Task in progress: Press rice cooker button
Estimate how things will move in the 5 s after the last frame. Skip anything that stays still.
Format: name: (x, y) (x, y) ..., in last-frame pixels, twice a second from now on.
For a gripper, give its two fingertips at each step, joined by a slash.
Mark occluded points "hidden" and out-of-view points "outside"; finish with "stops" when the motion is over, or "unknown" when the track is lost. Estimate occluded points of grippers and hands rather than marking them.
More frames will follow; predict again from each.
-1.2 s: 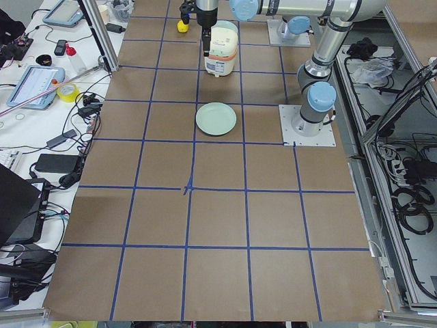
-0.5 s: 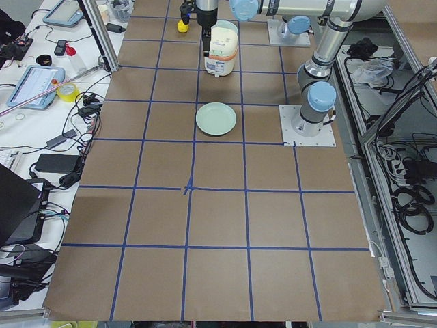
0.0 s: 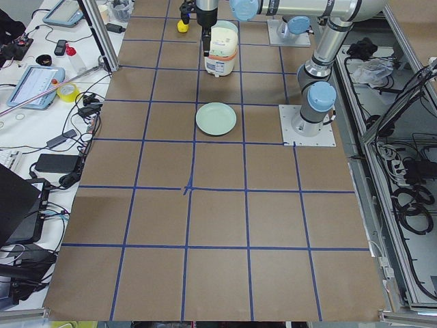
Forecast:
right gripper: outside outside outside (214, 13)/(214, 12) (218, 18)/(218, 16) (221, 24)/(221, 23) (223, 28)/(223, 27) stops

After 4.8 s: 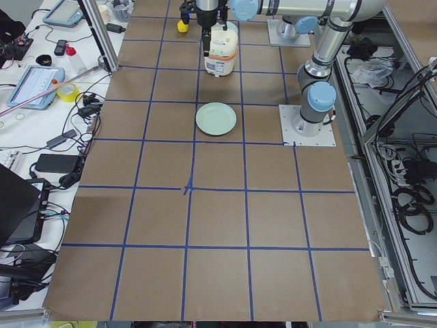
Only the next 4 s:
right gripper: (225, 30)/(225, 29) (223, 29)/(223, 27) (221, 27)/(221, 25) (216, 17)/(216, 15) (212, 11)/(212, 10) outside outside outside outside

